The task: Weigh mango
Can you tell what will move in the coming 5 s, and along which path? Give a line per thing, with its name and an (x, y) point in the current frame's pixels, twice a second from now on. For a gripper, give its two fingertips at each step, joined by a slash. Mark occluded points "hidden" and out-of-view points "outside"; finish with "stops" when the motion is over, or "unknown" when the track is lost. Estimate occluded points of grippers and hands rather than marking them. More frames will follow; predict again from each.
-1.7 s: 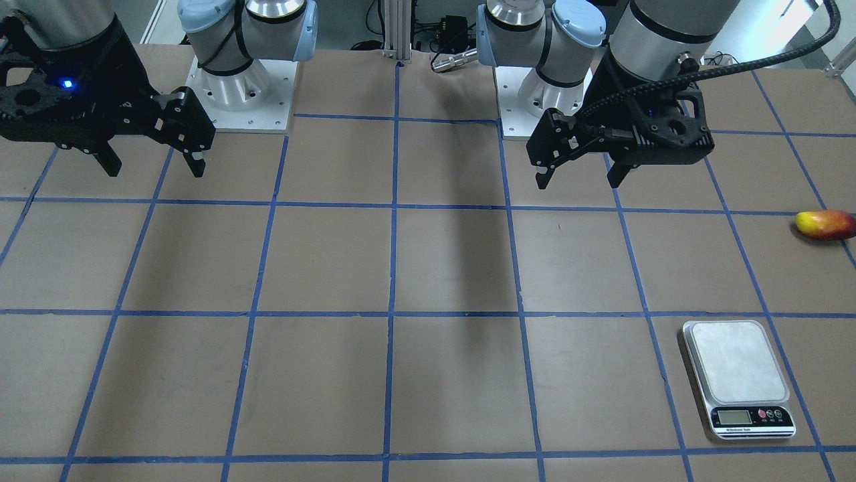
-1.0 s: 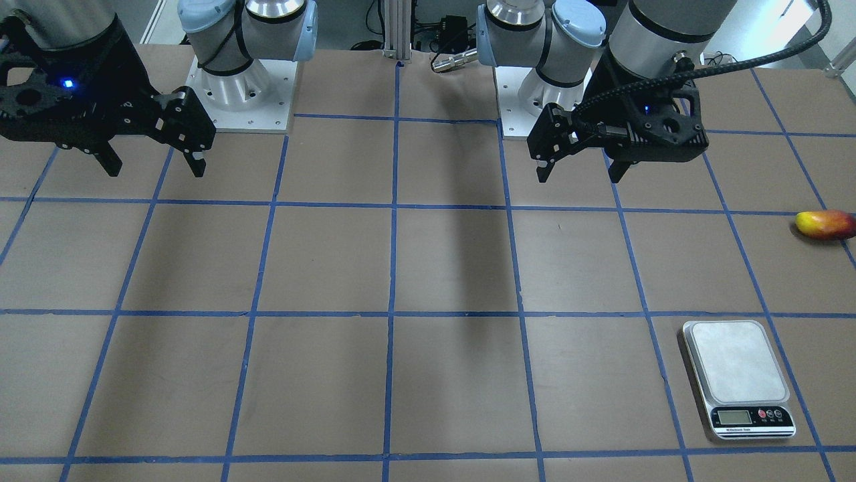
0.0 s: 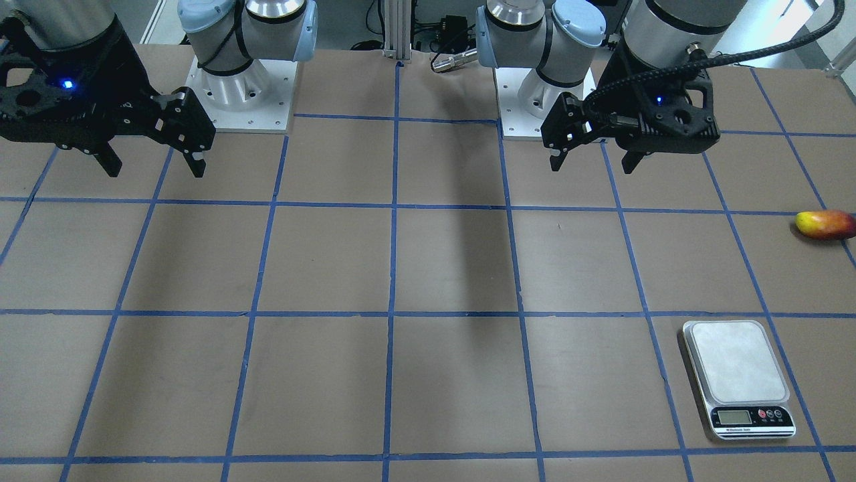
robot's left gripper: (625, 168)/(559, 165) (715, 147)/(650, 142) (809, 139)/(747, 125) outside/(826, 132) outside outside outside/(844, 206) (837, 230)/(824, 195) (825, 234)/(812, 201) (821, 232)/(811, 207) (835, 231)/(823, 205)

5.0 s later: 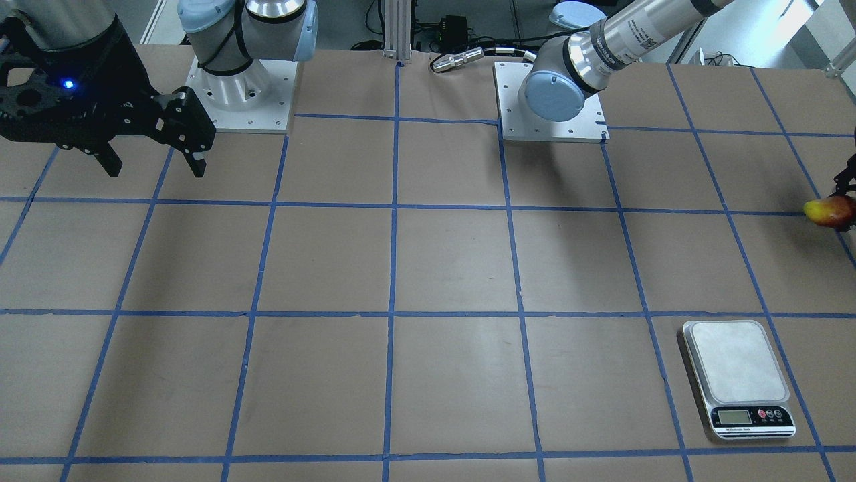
red-yellow mango: (833, 212) (832, 243) (830, 275) (815, 305) (786, 333) (757, 361) (754, 364) stops
robot's left gripper: (836, 231)/(824, 206) outside/(847, 221) outside/(844, 257) (815, 330)/(798, 294) (772, 364)/(756, 327) (761, 382)/(747, 345) (754, 385)/(740, 348) (759, 386)/(742, 345) (771, 371)/(750, 319) (771, 286)/(739, 235) (775, 193)/(727, 149)

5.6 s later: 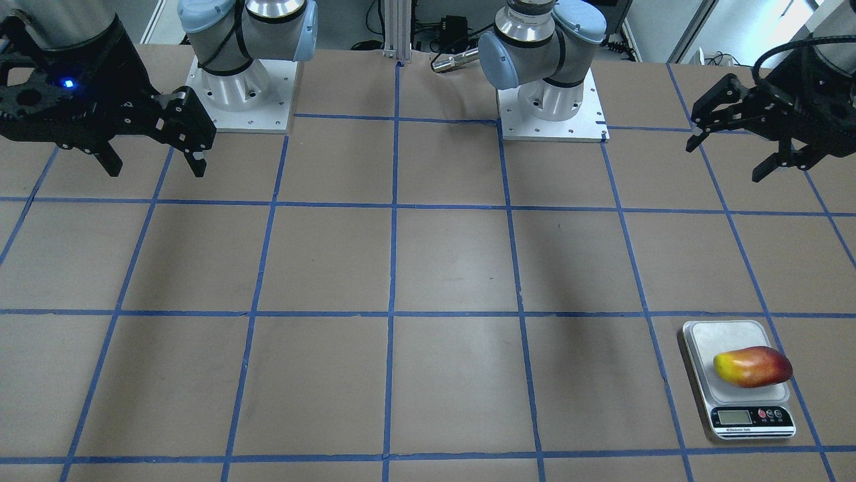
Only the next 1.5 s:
robot's left gripper: (747, 176)/(687, 150) (661, 184)/(597, 170) (613, 184)/(549, 180) (620, 182)/(556, 181)

